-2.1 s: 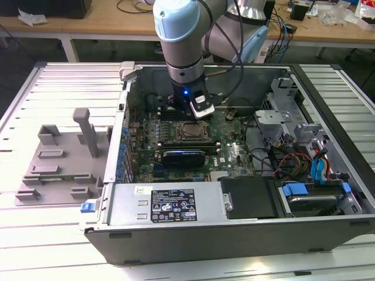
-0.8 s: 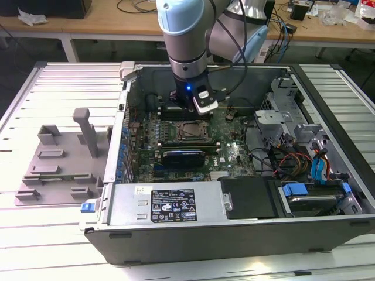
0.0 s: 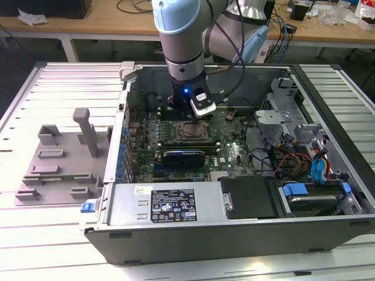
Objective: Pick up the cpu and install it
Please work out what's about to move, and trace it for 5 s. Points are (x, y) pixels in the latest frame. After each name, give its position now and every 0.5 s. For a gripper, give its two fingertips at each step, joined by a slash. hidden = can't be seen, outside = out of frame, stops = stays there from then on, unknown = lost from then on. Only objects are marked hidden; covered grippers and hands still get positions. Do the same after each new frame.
gripper: (196, 122)/(196, 122) (195, 127)/(195, 127) (194, 129)/(193, 129) (193, 130)/(193, 130) (192, 130)/(192, 130) (193, 129)/(193, 129) (194, 126)/(193, 126) stops

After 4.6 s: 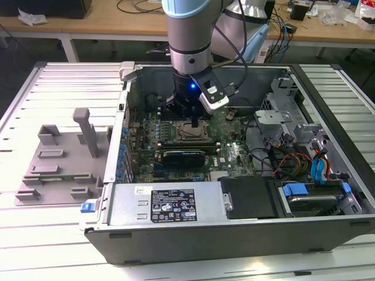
gripper: (195, 126)/(195, 126) (195, 126)/(195, 126) (196, 128)/(195, 128) (196, 133)/(196, 133) (197, 136)/(196, 136) (193, 136)/(193, 136) (190, 136)/(190, 136) (189, 137)/(189, 137) (187, 138)/(187, 138) stops

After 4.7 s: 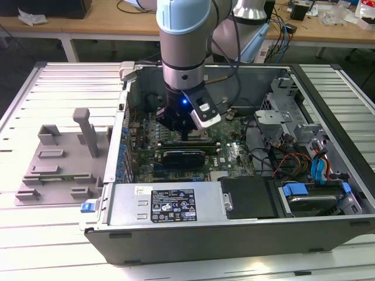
gripper: (185, 139)/(185, 139) (185, 140)/(184, 140) (182, 140)/(182, 140) (180, 141)/(180, 141) (178, 141)/(178, 141) (176, 142)/(176, 142) (175, 142)/(174, 142) (174, 142)/(174, 142) (174, 141)/(174, 141) (177, 141)/(177, 141) (178, 141)/(178, 141)

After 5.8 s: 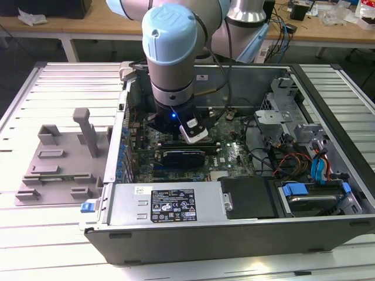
gripper: (177, 138)/(177, 138) (177, 131)/(177, 131) (182, 125)/(182, 125) (187, 129)/(187, 129) (187, 133)/(186, 133) (186, 135)/(186, 135) (183, 137)/(182, 137) (181, 139)/(181, 139) (178, 140)/(178, 140) stops

